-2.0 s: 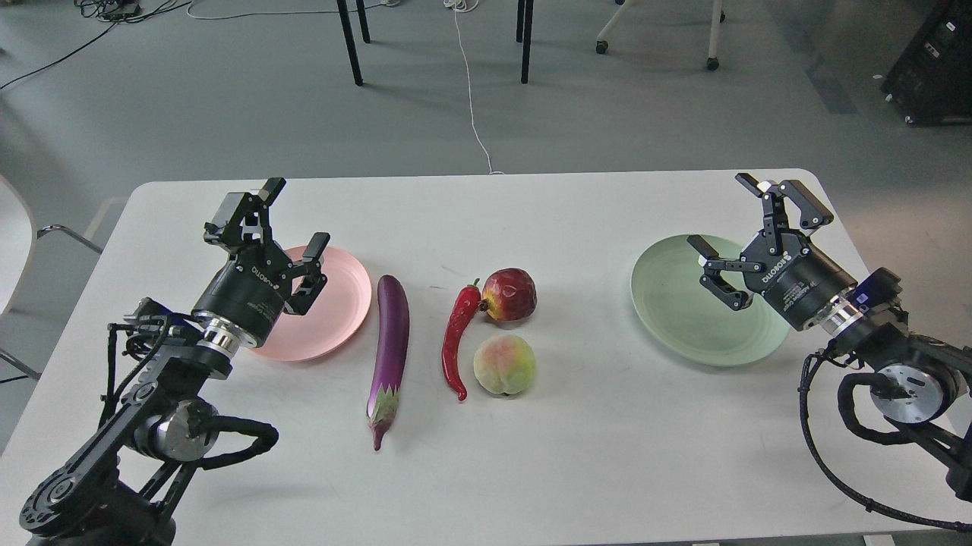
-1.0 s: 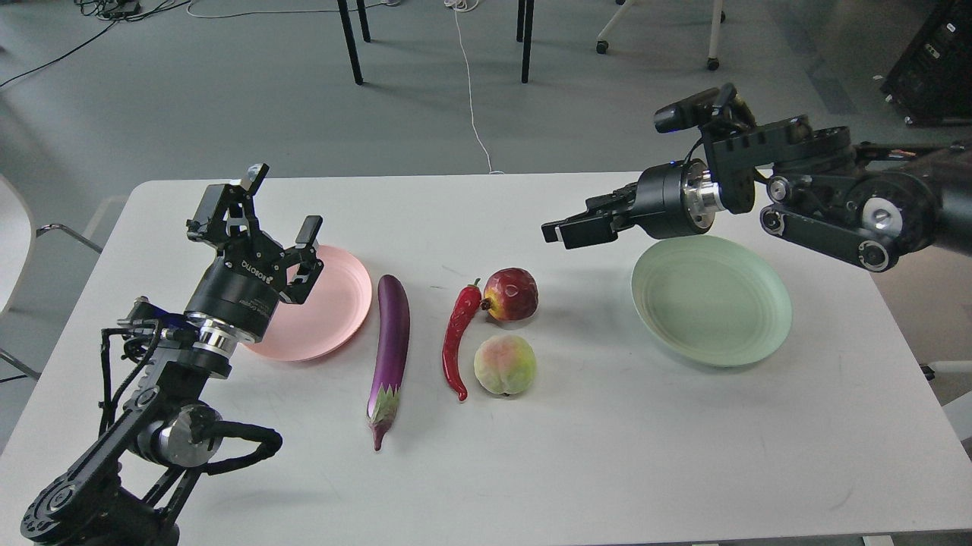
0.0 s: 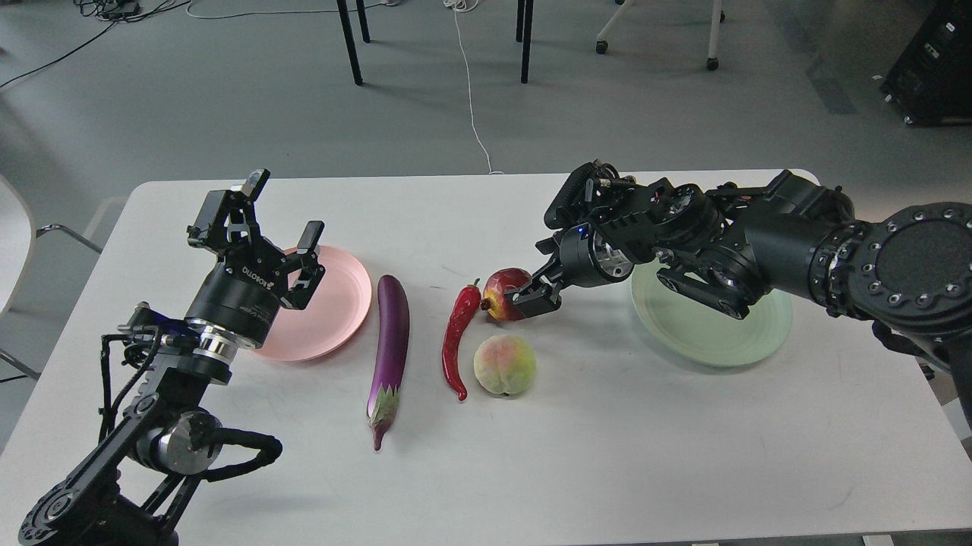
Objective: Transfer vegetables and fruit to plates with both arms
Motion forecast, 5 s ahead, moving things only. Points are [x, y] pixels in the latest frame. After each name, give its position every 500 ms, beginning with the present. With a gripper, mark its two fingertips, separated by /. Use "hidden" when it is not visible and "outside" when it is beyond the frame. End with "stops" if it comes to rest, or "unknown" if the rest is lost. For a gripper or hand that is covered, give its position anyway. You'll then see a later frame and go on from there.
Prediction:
dark red pomegranate: [509, 294] [509, 294] [509, 294] [512, 290] [506, 289] [578, 273] [669, 253] [737, 263] [741, 274] [738, 275] [734, 264]
robot's right gripper: [510, 299]/[539, 255] [513, 306]/[542, 262] [507, 310]/[537, 267] [502, 303]/[533, 262] [505, 298]/[521, 280] [481, 283]/[495, 264] [653, 242]/[668, 222] [733, 276]/[755, 253] [691, 261]/[728, 221] [534, 304]/[562, 259] [504, 379]/[521, 325]

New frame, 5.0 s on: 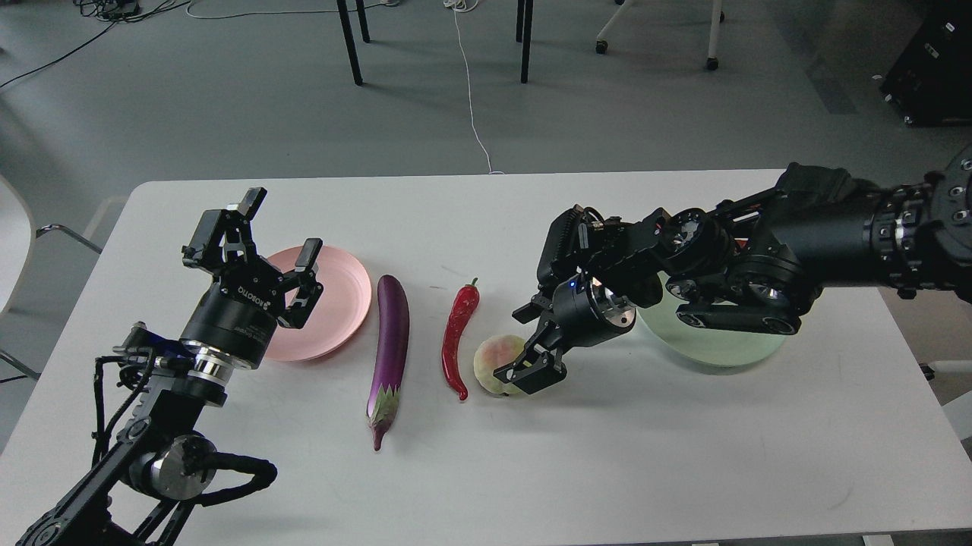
green-pink peach: [504, 365] [504, 365] [506, 363] [506, 359] [572, 289] [706, 296] [706, 315] [699, 318] stops
robot's left gripper: [265, 192]/[321, 239] [263, 196]/[319, 242] [263, 197]/[318, 243] [263, 199]/[318, 244] [263, 199]/[319, 245] [272, 202]/[327, 248] [267, 197]/[320, 244] [270, 152]/[310, 203] [457, 271]/[419, 263] [402, 321]/[351, 311] [420, 368]/[368, 359]
robot's right gripper: [503, 378]/[521, 324] [487, 372]/[504, 319] [495, 377]/[513, 325] [500, 371]/[508, 346] [579, 293]/[592, 270] [696, 306]/[713, 281] [693, 303]/[727, 264] [665, 186]/[703, 196] [779, 102]/[738, 160] [789, 117]/[747, 174] [786, 125]/[745, 181]

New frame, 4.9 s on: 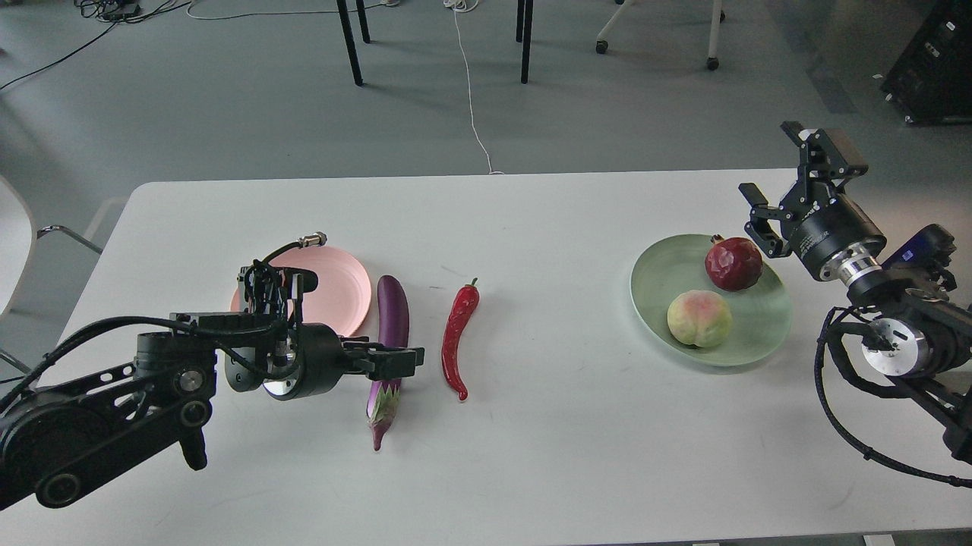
purple eggplant: [389, 358] [389, 358] [389, 358] [395, 350] [413, 307] [297, 296] [272, 302] [279, 310] stops
robot's left gripper: [420, 362]/[369, 354] [415, 369]/[364, 360] [416, 375]/[372, 367] [400, 374]/[387, 372] [420, 324]/[406, 321] [306, 311]/[291, 309] [285, 315]/[258, 313] [315, 293]/[262, 287] [471, 298]/[419, 284] [482, 335]/[433, 317] [469, 340]/[456, 334]
robot's right gripper: [786, 124]/[745, 180] [785, 129]/[744, 185] [784, 130]/[743, 186] [783, 134]/[742, 190] [782, 134]/[741, 190] [781, 138]/[741, 193] [777, 139]/[736, 195] [777, 139]/[737, 195] [777, 145]/[737, 200] stops

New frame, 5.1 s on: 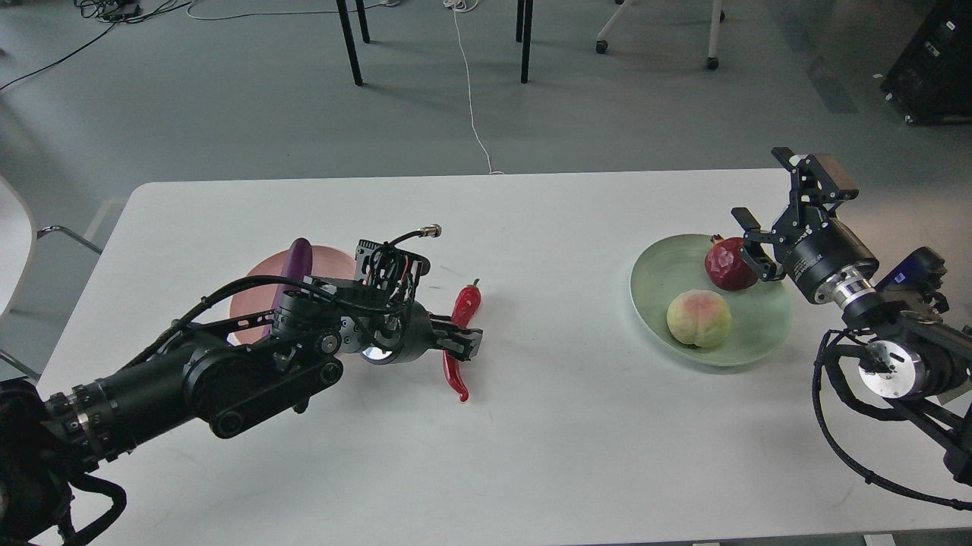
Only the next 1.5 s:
red chili pepper: [460, 338] [462, 299] [361, 292] [332, 307]
robot's left gripper: [470, 340]/[457, 334] [460, 296]/[453, 293] [354, 281]/[341, 278] [342, 294]/[288, 282]

